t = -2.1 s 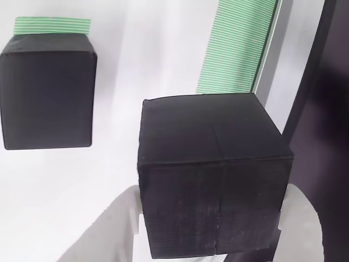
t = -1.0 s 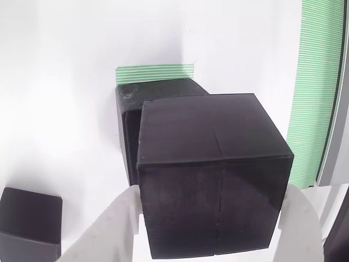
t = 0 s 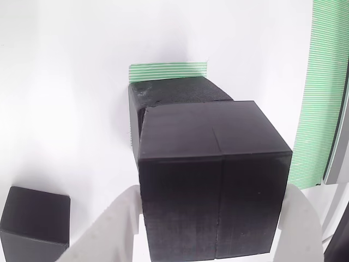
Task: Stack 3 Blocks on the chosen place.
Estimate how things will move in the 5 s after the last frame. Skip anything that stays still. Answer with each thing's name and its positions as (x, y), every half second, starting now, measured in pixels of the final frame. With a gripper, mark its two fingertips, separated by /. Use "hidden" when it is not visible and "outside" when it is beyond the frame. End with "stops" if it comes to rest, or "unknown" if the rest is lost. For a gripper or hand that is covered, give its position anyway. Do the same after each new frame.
black cube with seam and textured side: (213, 178) (214, 178) (217, 169) (226, 145) (291, 168) (338, 258) hidden hidden (309, 255) (306, 221) (297, 160)
smooth black cube: (35, 228) (30, 228) (29, 225) (29, 187) (79, 112) (207, 144) (242, 148) (214, 182) (213, 164) (212, 153) (212, 149)
white gripper: (137, 186)/(291, 185) (139, 186)/(292, 184) (142, 186)/(300, 185) (142, 186)/(301, 185) (142, 186)/(301, 185) (142, 186)/(301, 185) (142, 187)/(308, 187) (136, 187)/(296, 186) stops

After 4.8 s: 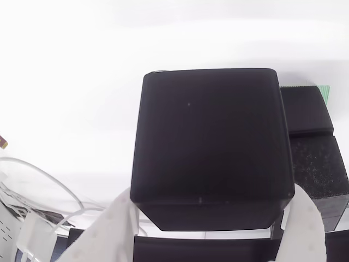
black cube with seam and textured side: (307, 183) (282, 125) (265, 80) (248, 58) (232, 53) (222, 51) (220, 48) (190, 72) (151, 103) (113, 134) (158, 139)
smooth black cube: (212, 151) (211, 146) (211, 144) (211, 144) (211, 145) (212, 146) (213, 148) (208, 148) (201, 149) (194, 149) (245, 151)
white gripper: (133, 188)/(295, 185) (132, 187)/(295, 185) (131, 187)/(296, 185) (131, 187)/(296, 185) (131, 187)/(296, 185) (131, 187)/(296, 185) (132, 189)/(306, 186) (135, 188)/(270, 187) (139, 187)/(221, 187) (142, 186)/(172, 188) (142, 186)/(172, 188)

